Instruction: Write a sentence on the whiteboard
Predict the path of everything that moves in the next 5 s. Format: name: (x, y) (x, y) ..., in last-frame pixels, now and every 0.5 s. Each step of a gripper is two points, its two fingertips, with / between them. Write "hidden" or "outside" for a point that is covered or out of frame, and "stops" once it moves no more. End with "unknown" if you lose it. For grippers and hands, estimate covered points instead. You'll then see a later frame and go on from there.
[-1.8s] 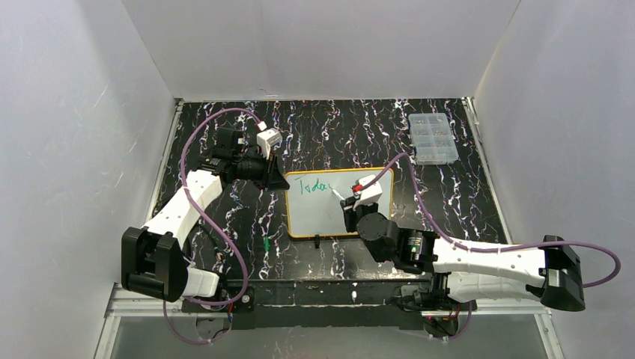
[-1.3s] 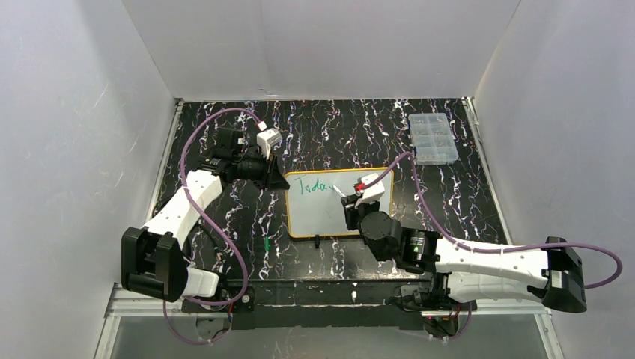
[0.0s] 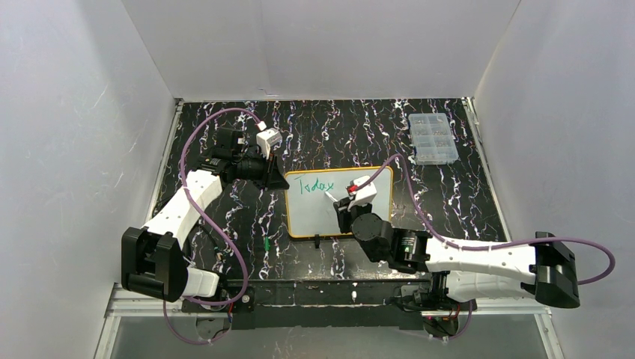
white marker with green ink: (337, 202) (333, 203) (345, 193) (346, 194) (348, 195) (348, 196) (353, 197) stops
robot's right gripper: (336, 201)/(338, 200) (330, 203)/(332, 202) (344, 193)/(346, 192) (344, 194)/(347, 193) (345, 195)/(347, 194) (345, 197)/(347, 196) (351, 197)/(353, 196) (350, 198)/(352, 197) (347, 198)/(350, 197) (349, 200)/(352, 199) (352, 201)/(354, 201)

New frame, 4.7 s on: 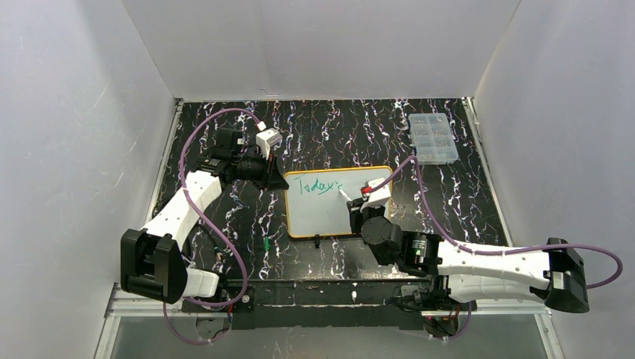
white marker with green ink: (351, 201) (352, 201) (352, 201) (352, 200) (357, 199) (369, 198) (369, 196) (363, 197) stops
robot's right gripper: (350, 201)/(352, 200) (352, 202)/(354, 201) (351, 202)/(353, 201) (348, 202)/(350, 201) (353, 199)/(355, 199) (371, 197)/(373, 197) (366, 196)/(368, 195) stops

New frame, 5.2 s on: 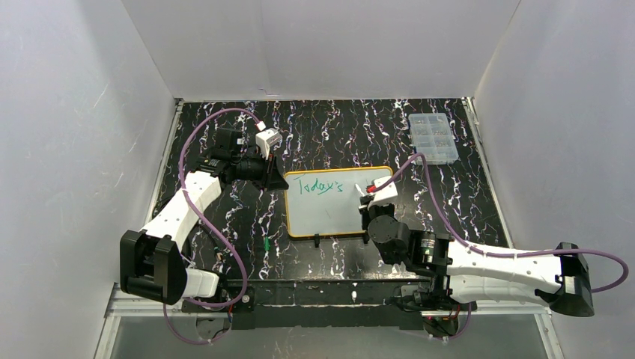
white marker with green ink: (363, 196) (360, 200) (362, 202) (364, 200) (364, 199) (365, 200) (367, 201) (368, 201) (353, 208) (336, 210) (329, 211)
robot's right gripper: (363, 196)/(365, 196) (360, 199)/(362, 199) (362, 202)/(364, 201) (364, 197)/(366, 197) (364, 196)/(366, 196) (363, 200)/(366, 200) (365, 201)/(367, 200) (369, 201)/(371, 200) (349, 208)/(351, 207) (330, 208)/(332, 207) (325, 211)/(327, 209)

